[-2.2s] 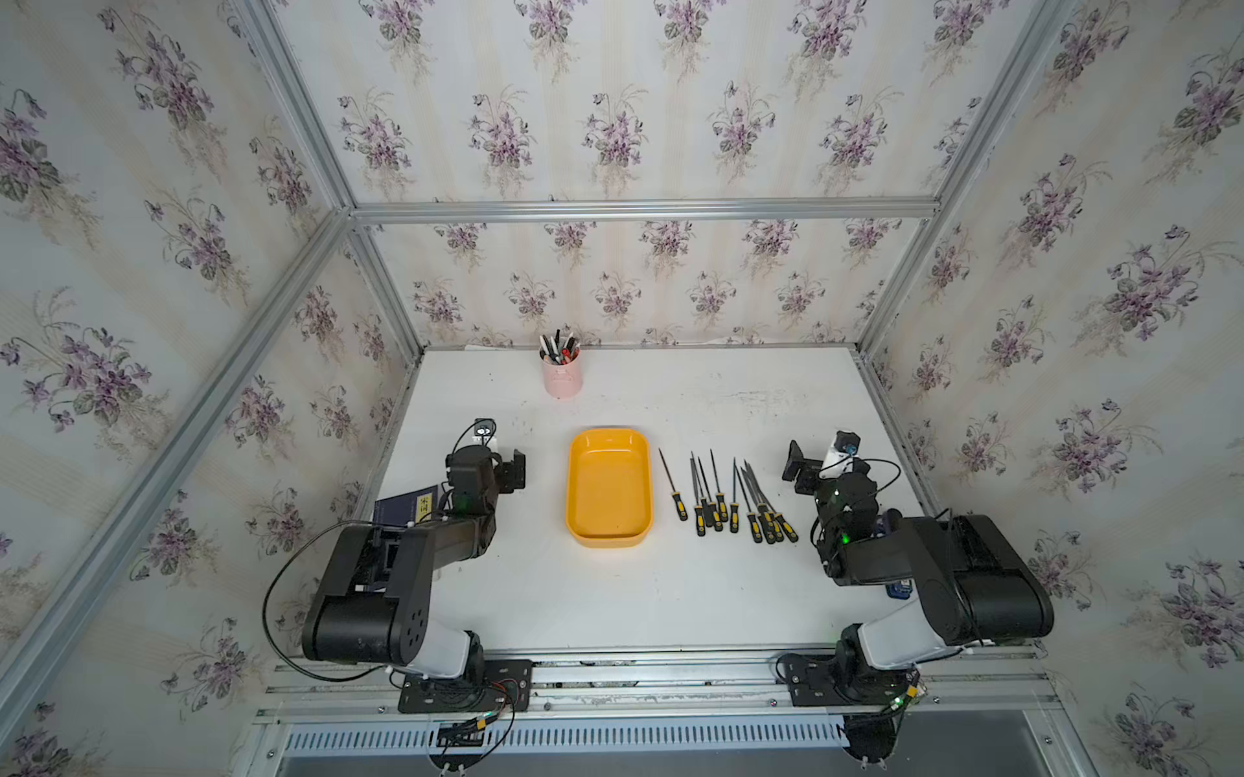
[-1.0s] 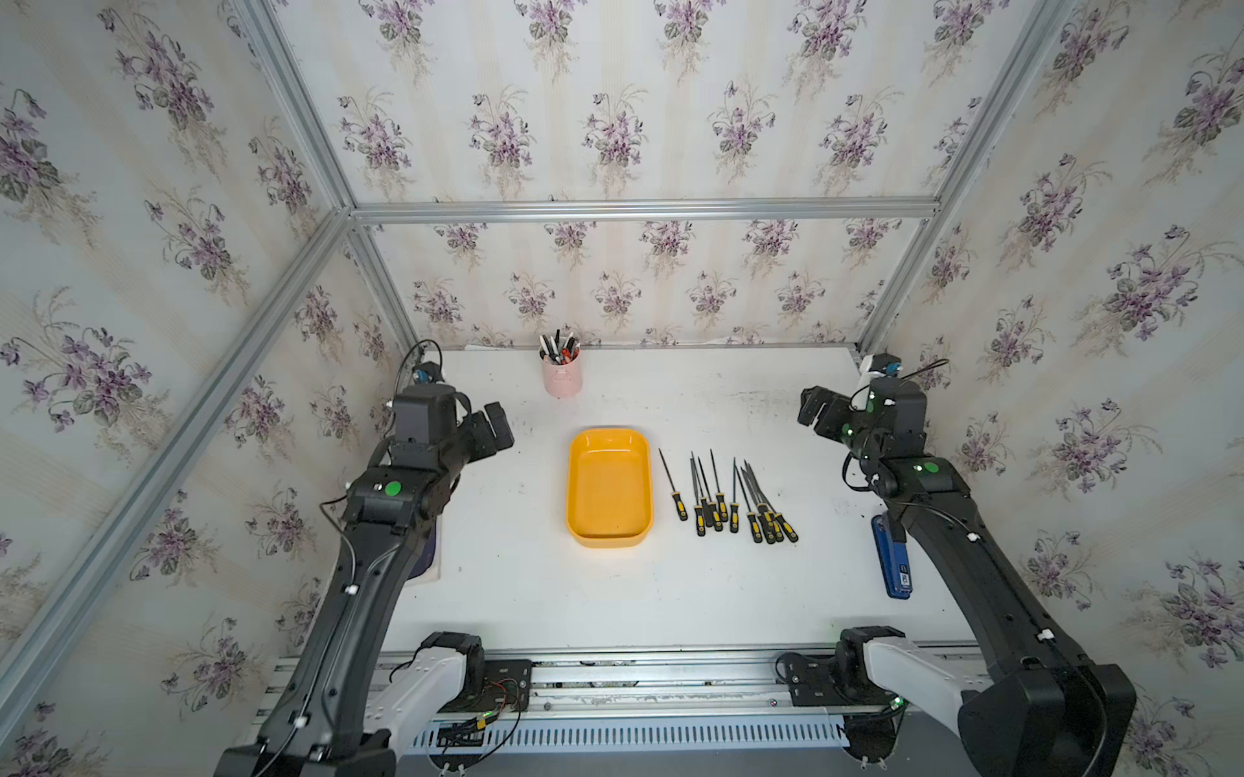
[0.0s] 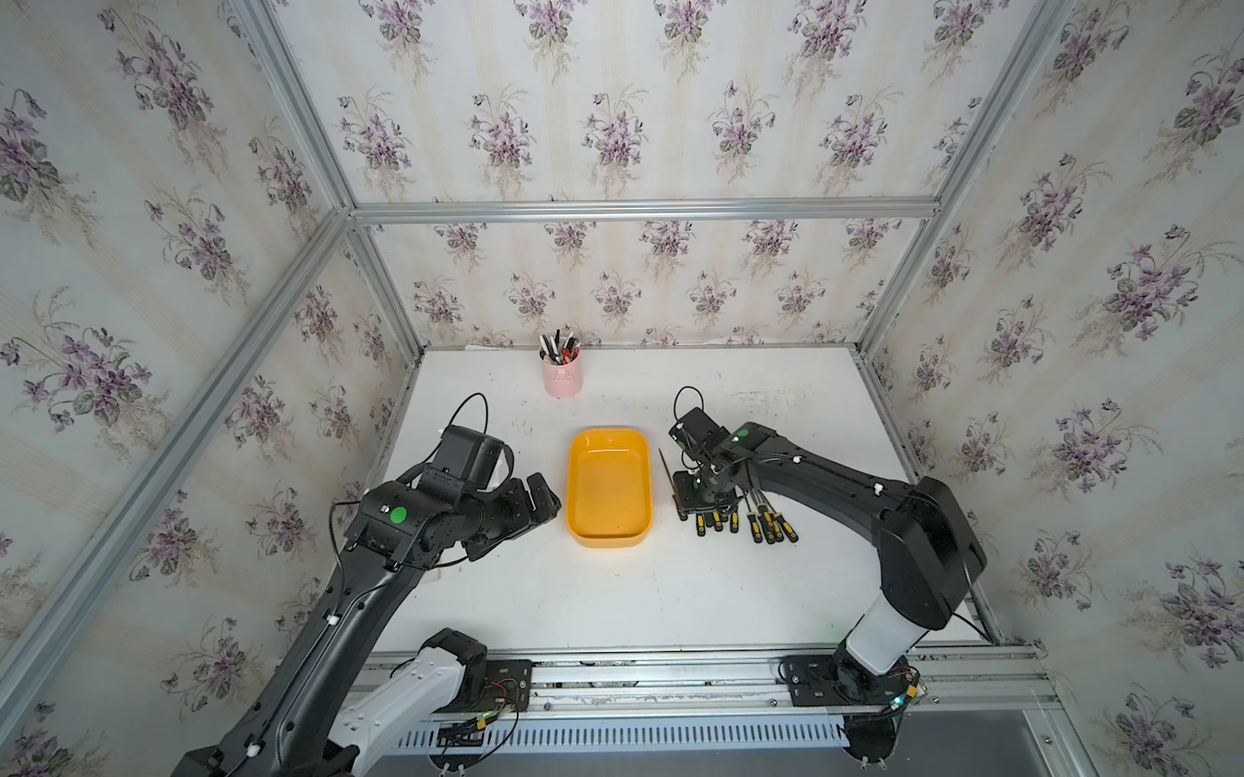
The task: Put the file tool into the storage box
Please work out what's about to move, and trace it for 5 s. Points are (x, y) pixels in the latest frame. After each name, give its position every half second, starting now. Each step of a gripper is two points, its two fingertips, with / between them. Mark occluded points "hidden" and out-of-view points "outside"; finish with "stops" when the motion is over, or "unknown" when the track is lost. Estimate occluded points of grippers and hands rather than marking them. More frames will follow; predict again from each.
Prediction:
file with black and yellow handle: (673, 486) (673, 486) (673, 486) (672, 481) (669, 470) (665, 464) (665, 469) (666, 477) (641, 480) (611, 482) (592, 485)
robot's left gripper: (509, 531)/(558, 504) (524, 519)/(572, 495) (525, 519)/(573, 496) (529, 515)/(575, 492) (576, 473)/(610, 445) (630, 453)/(649, 433) (655, 454)/(667, 444) (666, 452)/(667, 451) (665, 453)/(666, 452) (617, 446)/(618, 445) (593, 457)/(594, 457)
robot's right gripper: (678, 507)/(695, 505) (670, 506)/(685, 504) (678, 509)/(687, 507) (678, 509)/(684, 507) (680, 489)/(686, 488) (666, 496)/(671, 497) (665, 502)/(670, 503) (666, 507)/(671, 508) (658, 505)/(678, 509) (664, 500)/(692, 505) (673, 504)/(702, 510)

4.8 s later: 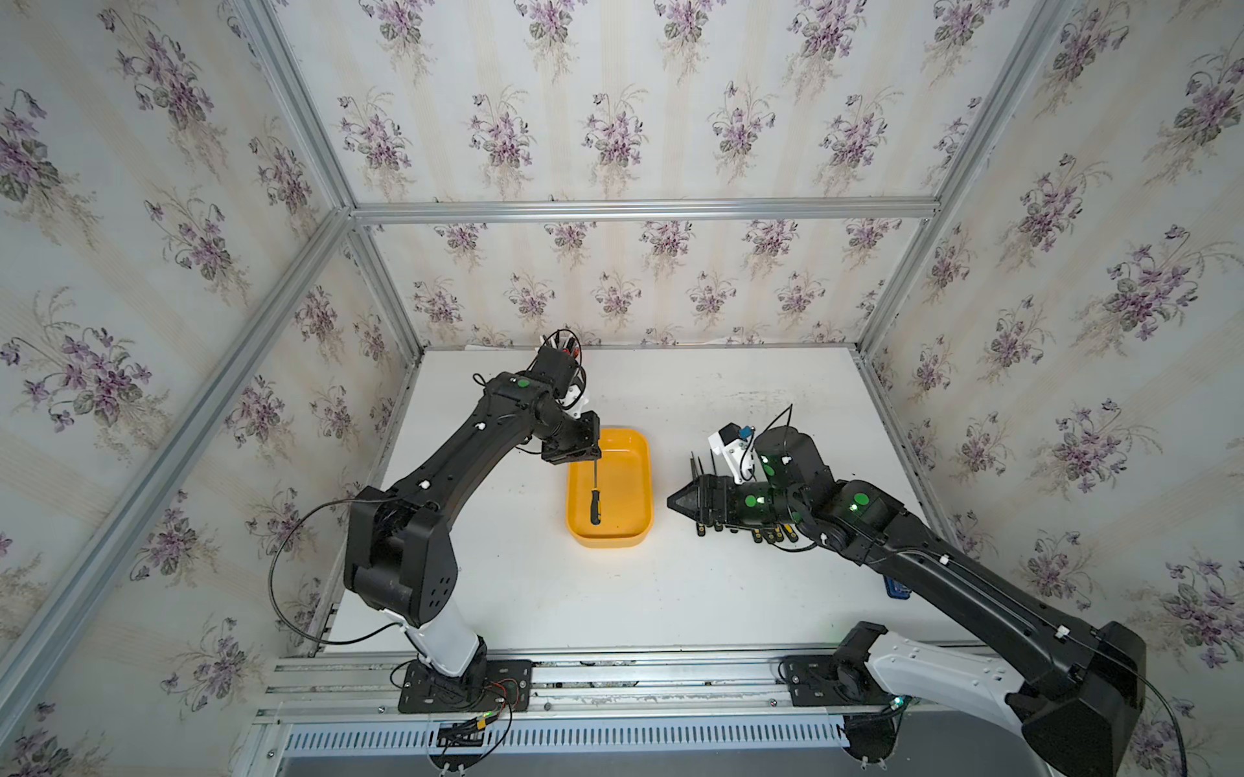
file with black and yellow handle: (735, 497) (735, 497) (735, 497) (735, 497) (735, 497) (735, 497) (735, 497) (735, 497) (738, 497) (737, 494) (736, 470)
robot's left gripper: (599, 456)/(600, 455) (587, 465)/(589, 465) (587, 467)/(588, 467) (585, 479)/(586, 479) (580, 483)/(589, 482) (577, 468)/(597, 464) (587, 431)/(609, 425) (594, 445)/(620, 437) (591, 454)/(617, 446) (592, 456)/(617, 448) (613, 440)/(636, 429)
robot's right gripper: (669, 502)/(698, 508) (677, 506)/(706, 513) (681, 509)/(711, 516) (682, 508)/(713, 515) (684, 512)/(715, 519) (687, 509)/(720, 517) (720, 508)/(753, 520) (732, 509)/(751, 513) (732, 518)/(745, 521) (734, 516)/(738, 517) (735, 493)/(741, 494)

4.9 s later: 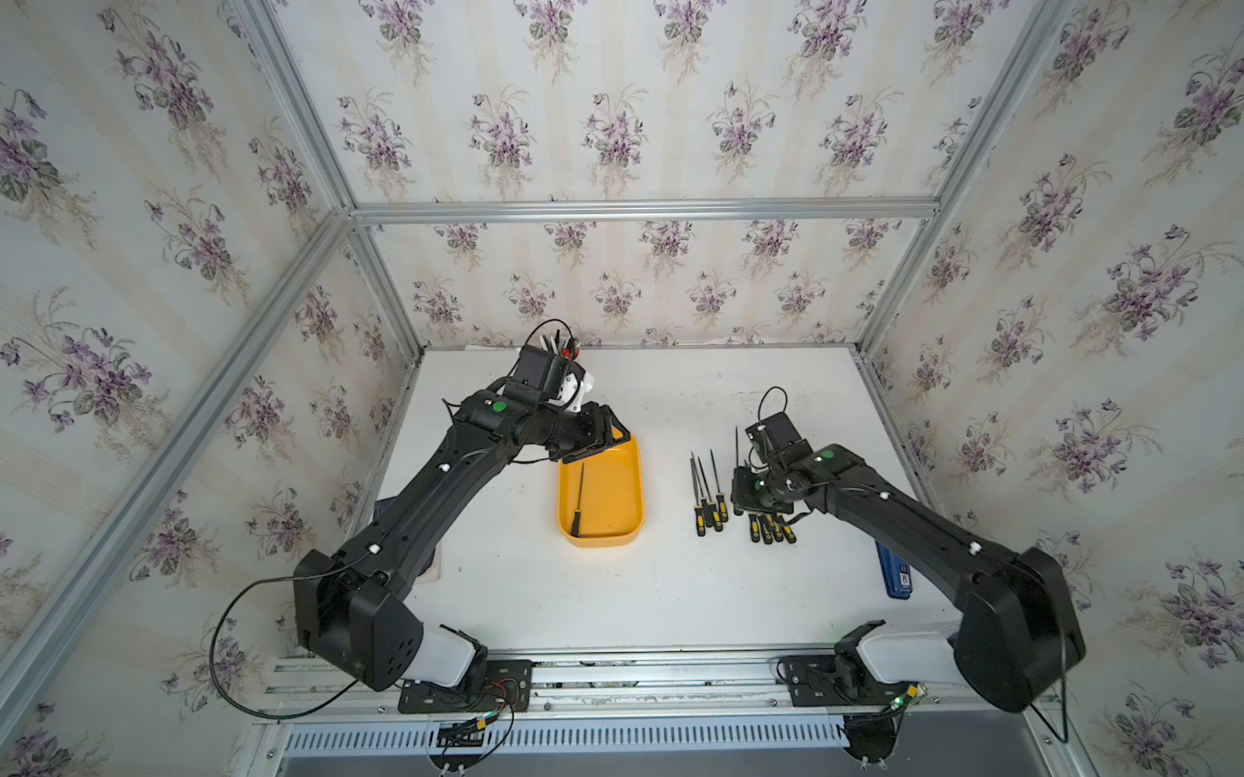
file with black and yellow handle: (737, 472) (733, 464) (713, 473) (696, 478) (681, 478) (616, 467) (585, 475) (581, 486) (581, 493) stops
robot's left gripper: (604, 446)/(628, 436) (661, 418)/(680, 403) (694, 434)/(708, 424) (702, 439)/(704, 438) (693, 436)/(694, 436) (615, 420)/(616, 420) (590, 440)/(591, 439) (585, 454)/(586, 454) (587, 461)/(588, 461) stops
robot's right gripper: (733, 498)/(740, 499) (727, 499)/(732, 500) (706, 506)/(710, 507) (700, 510)/(705, 511) (689, 506)/(712, 508) (690, 502)/(717, 503) (692, 500)/(718, 503) (694, 503)/(721, 506) stops

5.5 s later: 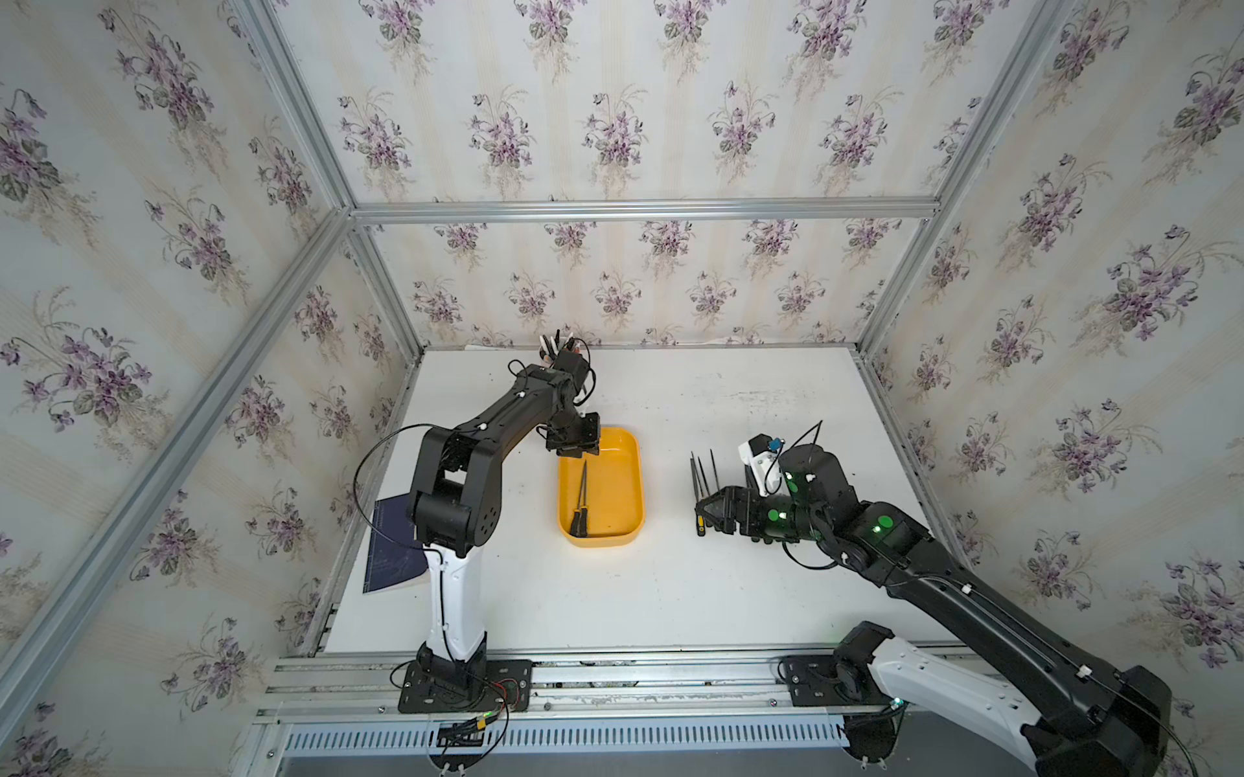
robot's left gripper: (582, 455)/(598, 453) (585, 418)/(611, 412) (580, 450)/(606, 442) (575, 458)/(602, 450) (575, 461)/(602, 453) (575, 465)/(602, 457) (575, 468)/(602, 459) (594, 456)/(618, 445) (670, 449)/(691, 434) (688, 449)/(704, 439) (700, 451)/(704, 449)
robot's right gripper: (698, 507)/(726, 511) (714, 509)/(745, 515) (720, 508)/(735, 510) (716, 507)/(730, 508) (715, 504)/(723, 504) (720, 517)/(736, 518) (728, 522)/(735, 522) (729, 508)/(736, 509) (713, 519)/(719, 519) (705, 522)/(711, 522) (704, 525)/(709, 526)

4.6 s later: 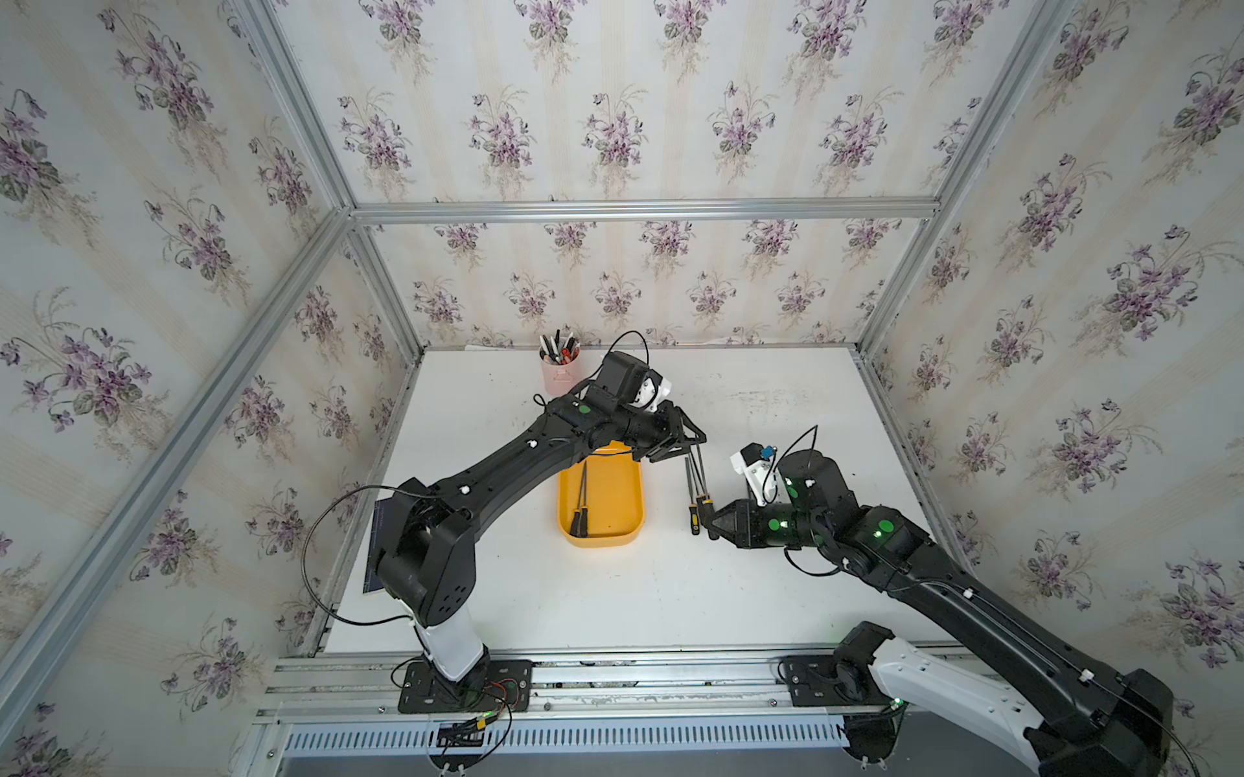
file with black and yellow handle: (704, 488) (702, 489) (679, 485) (615, 469) (592, 480) (586, 493) stops
robot's left gripper: (691, 448)/(705, 439) (702, 451)/(703, 450) (674, 439)/(675, 438) (605, 428)/(606, 427) (592, 444)/(594, 444) (589, 455)/(590, 455) (588, 466)/(589, 466) (588, 470)/(589, 470) (592, 472)/(593, 472) (589, 474)/(595, 473) (586, 464)/(600, 461)
robot's right gripper: (706, 523)/(711, 523) (704, 525)/(709, 526) (690, 519)/(717, 520) (694, 519)/(721, 520) (702, 521)/(729, 523) stops

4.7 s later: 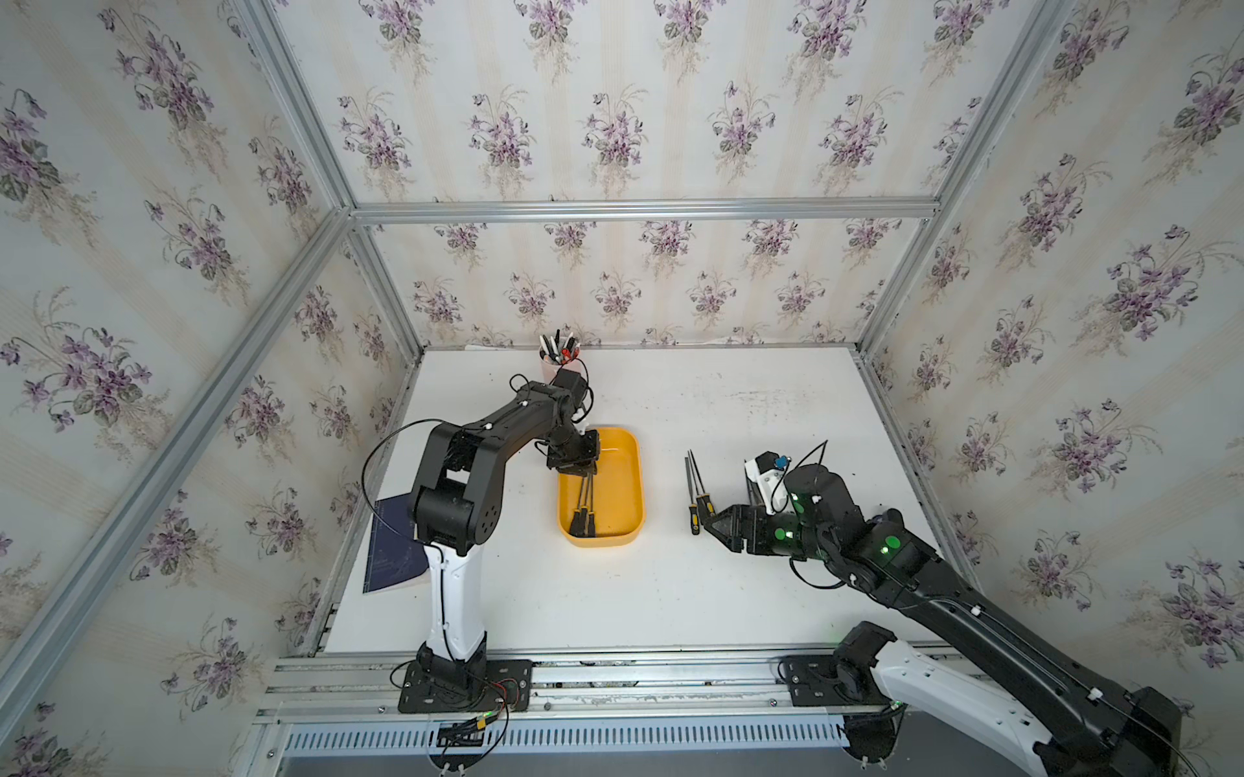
file with black and yellow handle: (704, 488) (704, 488) (704, 488) (704, 488) (701, 488) (707, 486) (708, 465) (695, 461) (686, 468) (679, 471) (641, 459)
robot's left gripper: (587, 474)/(596, 473) (588, 441)/(608, 437) (591, 432)/(614, 426) (579, 455)/(604, 447) (577, 459)/(602, 451) (575, 464)/(600, 455) (582, 459)/(606, 450) (650, 430)/(672, 416) (668, 442)/(691, 435) (680, 442)/(680, 442) (637, 423)/(638, 423)
robot's right gripper: (706, 524)/(734, 527) (710, 523)/(744, 528) (709, 516)/(732, 518) (705, 510)/(725, 510) (709, 511)/(725, 511) (712, 514)/(721, 513) (710, 499)/(718, 499) (699, 499)/(705, 498) (689, 507)/(695, 506) (682, 511)/(688, 510) (672, 501)/(699, 499)

